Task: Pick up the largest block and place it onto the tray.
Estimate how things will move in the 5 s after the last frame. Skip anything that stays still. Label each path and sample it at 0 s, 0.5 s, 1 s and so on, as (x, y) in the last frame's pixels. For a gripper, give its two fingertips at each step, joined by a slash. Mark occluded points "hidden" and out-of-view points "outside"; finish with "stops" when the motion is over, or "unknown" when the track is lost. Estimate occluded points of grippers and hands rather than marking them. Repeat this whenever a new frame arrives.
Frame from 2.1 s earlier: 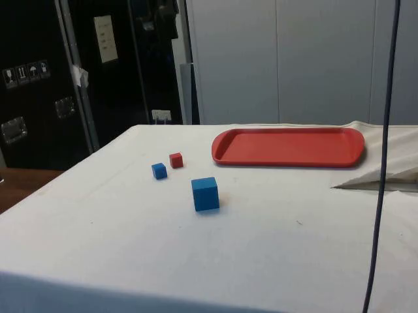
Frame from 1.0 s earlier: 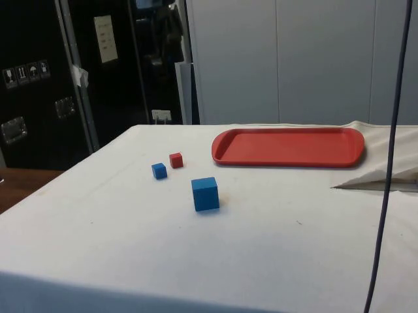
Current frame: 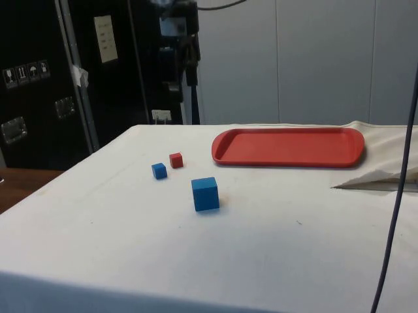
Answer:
black two-finger gripper: (176, 101)/(192, 85) (182, 120)/(198, 104) (185, 134)/(201, 117) (190, 147)/(203, 129) (195, 160)/(204, 141) (199, 173)/(204, 152) (202, 181)/(206, 162) (204, 192)/(205, 171) (206, 198)/(207, 178) (208, 201)/(208, 183) (207, 198)/(206, 184)

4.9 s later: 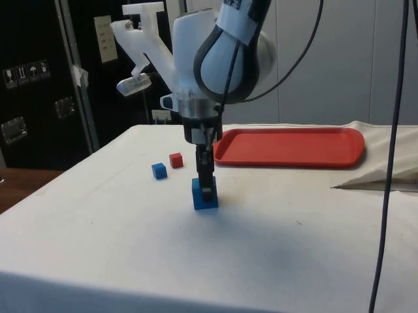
large blue cube: (205, 193) (203, 180) (200, 166) (201, 153) (206, 143) (217, 139) (230, 136) (245, 132) (259, 130) (270, 131) (274, 134)
black two-finger gripper: (207, 200)/(206, 186) (205, 187)/(204, 173) (202, 173)/(202, 160) (203, 159)/(203, 147) (208, 148)/(208, 137) (219, 143)/(218, 133) (232, 140)/(231, 130) (248, 136)/(246, 127) (262, 134)/(260, 126) (273, 135)/(271, 127) (277, 138)/(274, 130)

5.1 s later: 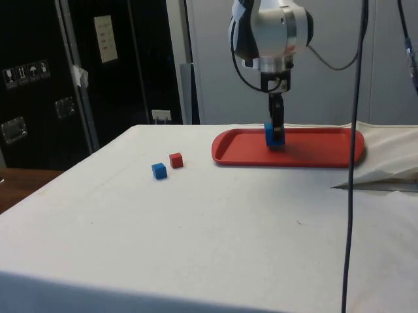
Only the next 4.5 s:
black two-finger gripper: (278, 139)/(275, 130) (277, 142)/(275, 133) (278, 142)/(275, 132) (278, 143)/(274, 130) (278, 141)/(274, 128) (274, 136)/(271, 123) (269, 128)/(267, 116) (261, 124)/(260, 112) (252, 122)/(252, 110) (247, 121)/(247, 108)

